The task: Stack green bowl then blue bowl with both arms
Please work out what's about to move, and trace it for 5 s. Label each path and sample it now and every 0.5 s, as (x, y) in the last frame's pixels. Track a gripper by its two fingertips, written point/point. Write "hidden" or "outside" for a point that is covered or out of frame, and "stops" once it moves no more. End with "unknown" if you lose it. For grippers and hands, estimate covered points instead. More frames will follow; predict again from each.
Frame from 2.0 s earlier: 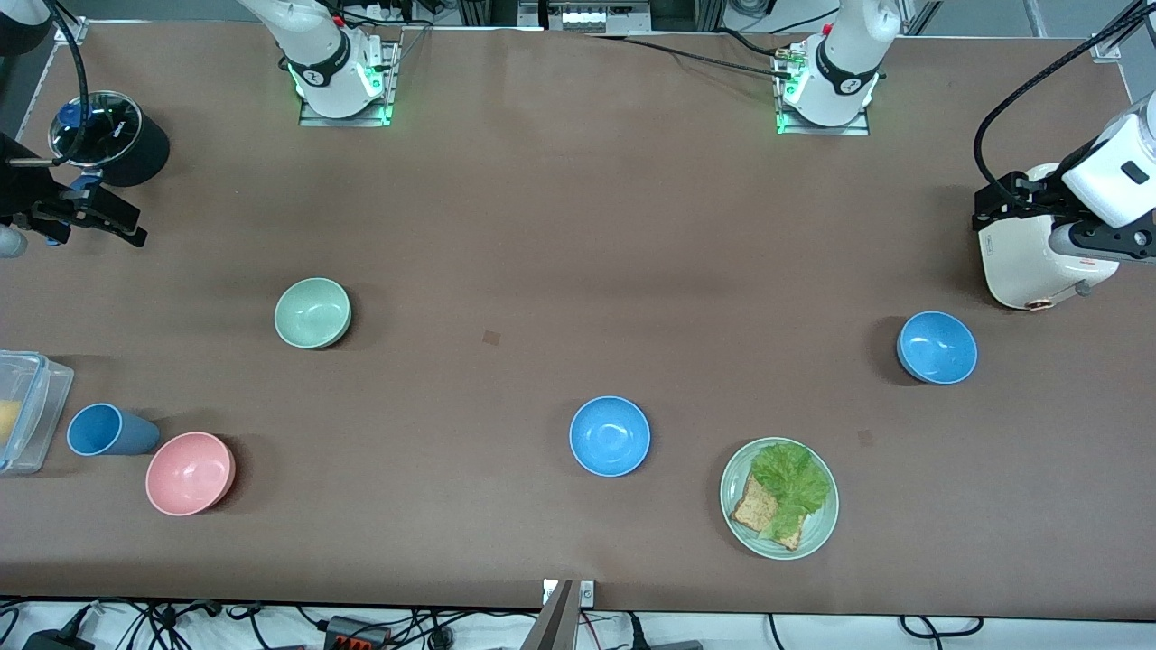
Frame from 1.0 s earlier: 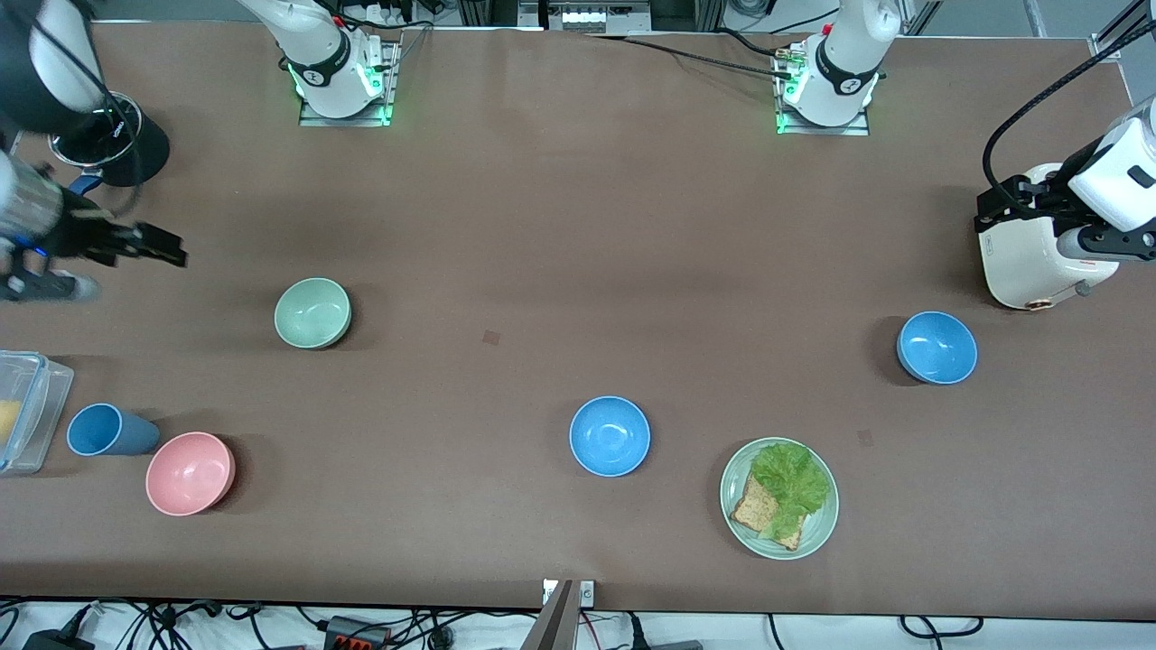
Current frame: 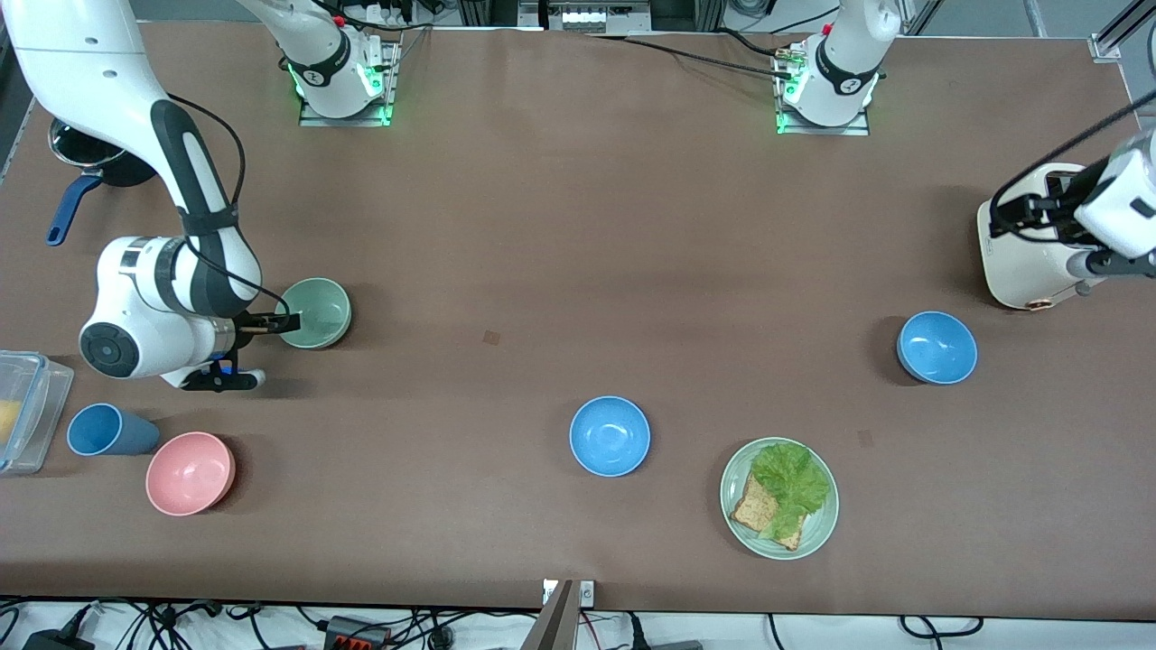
green bowl: (312, 312) (316, 312) (350, 318) (459, 299) (539, 275) (563, 268) (586, 260) stops
blue bowl: (937, 347) (937, 347) (937, 347) (937, 347) (924, 337) (900, 320) (877, 303) (779, 275) (676, 231) (606, 238) (601, 249)
robot's left gripper: (994, 232)/(1066, 229) (994, 296)/(1057, 299) (968, 327)/(1021, 326) (945, 341)/(992, 341) (955, 343)/(973, 343) (954, 336)/(957, 336) (918, 307)/(921, 307) (812, 274)/(815, 274) (713, 230)/(716, 230) (642, 238)/(644, 237) (641, 255)/(644, 255)
robot's right gripper: (247, 319)/(293, 318) (271, 318)/(293, 318) (295, 322)/(297, 322) (426, 307)/(429, 307) (536, 267)/(539, 267) (553, 264)/(558, 263) (492, 280)/(533, 284) (326, 320)/(381, 340) (233, 330)/(292, 348) (66, 310)/(134, 318) (28, 284)/(103, 289)

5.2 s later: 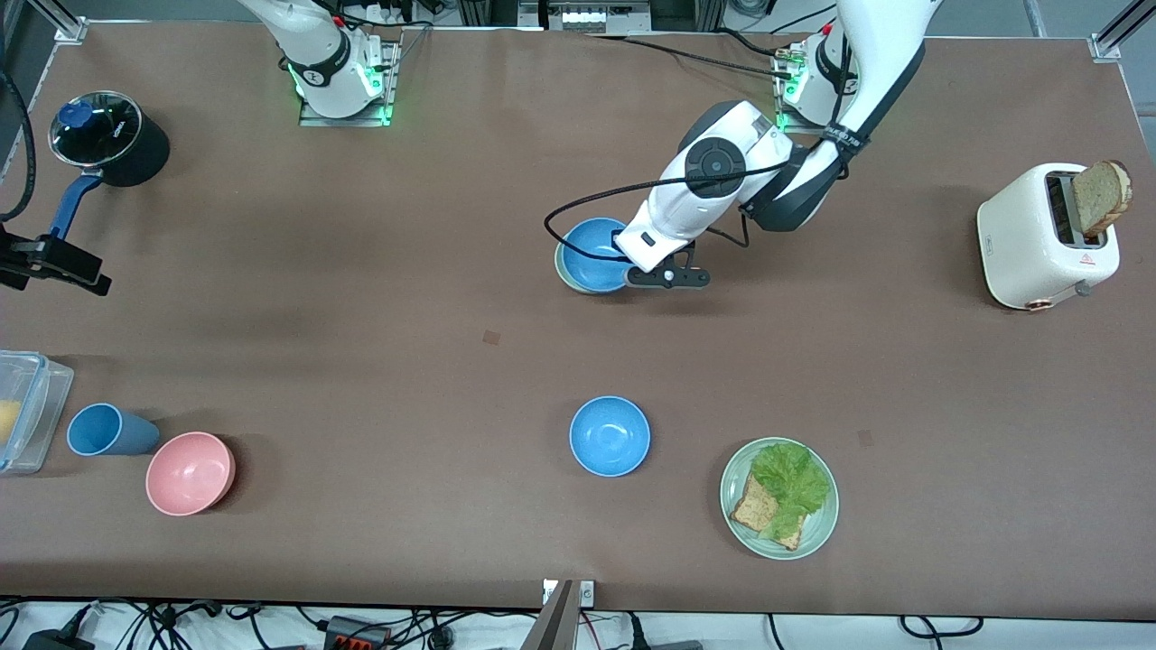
robot's left gripper: (636, 256)/(639, 256) (634, 254)/(636, 254) (635, 256)/(637, 256) (631, 257)/(636, 257) (643, 269)/(663, 268) (647, 272)/(669, 270) (692, 280)/(721, 279) (771, 292)/(818, 296) (854, 299)/(916, 310) (967, 307)/(1032, 305) (991, 239)/(1061, 236)
robot's right gripper: (30, 282)/(104, 288) (48, 257)/(121, 262) (69, 229)/(139, 233) stops

